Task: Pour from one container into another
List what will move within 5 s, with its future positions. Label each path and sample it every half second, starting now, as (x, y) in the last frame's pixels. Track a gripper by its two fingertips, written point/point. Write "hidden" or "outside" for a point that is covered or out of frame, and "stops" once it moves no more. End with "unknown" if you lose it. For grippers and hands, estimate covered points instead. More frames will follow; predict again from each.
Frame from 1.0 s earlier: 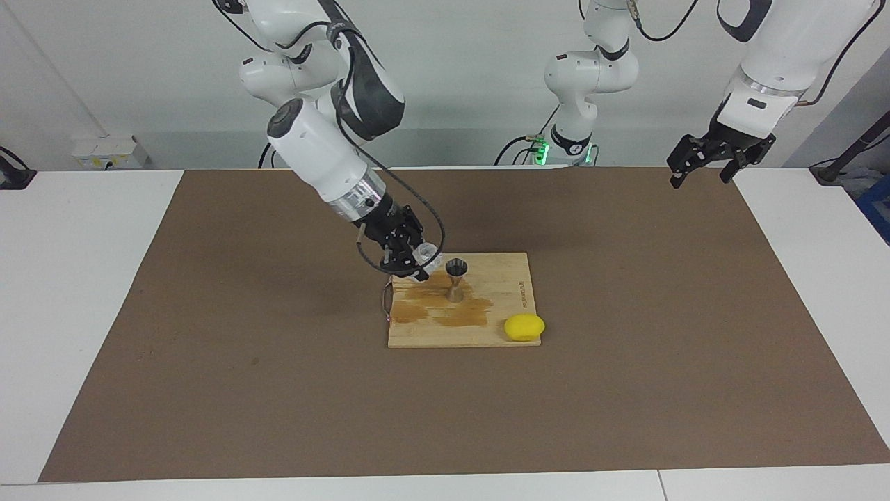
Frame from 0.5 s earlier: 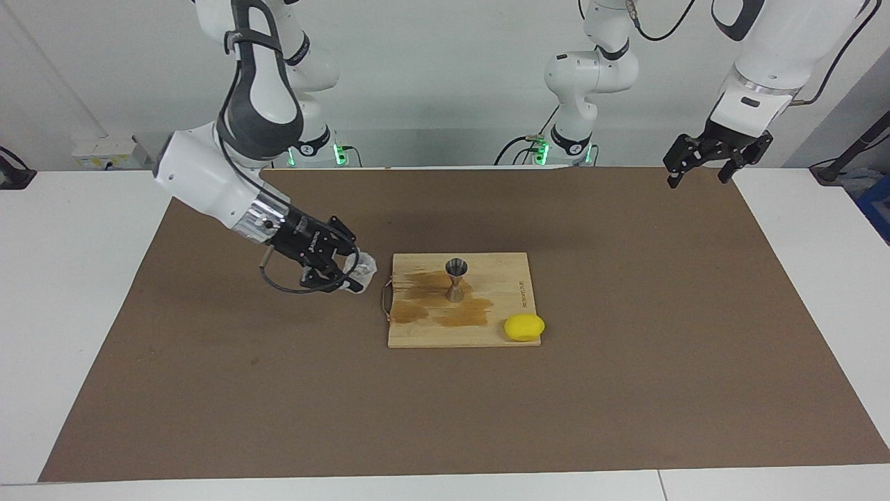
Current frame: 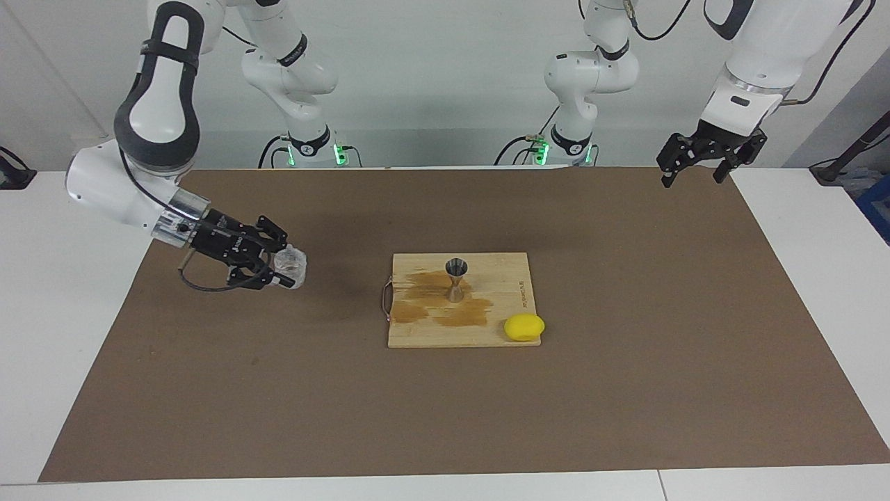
small clear cup: (288, 267) (258, 275) (295, 292) (310, 299) stops
robot's right gripper: (305, 263)/(297, 283) (272, 270)/(262, 290) (306, 291)/(297, 311) (327, 294)/(320, 314) (327, 293)/(320, 311) (323, 296)/(316, 314) (321, 294)/(314, 312) (320, 295)/(313, 312) (318, 293)/(307, 316) (321, 281)/(308, 314) (315, 270)/(304, 302)

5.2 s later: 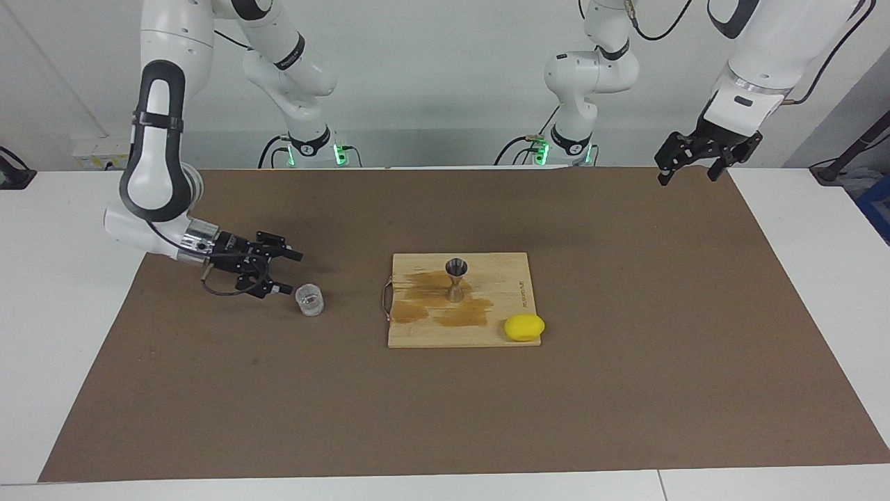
robot's right gripper: (302, 260)/(293, 290) (270, 244)/(275, 269) (247, 236)/(271, 254) (212, 233)/(250, 245) (194, 207)/(238, 216) (186, 200)/(232, 208) (190, 193)/(238, 199) (197, 181)/(246, 186) stops

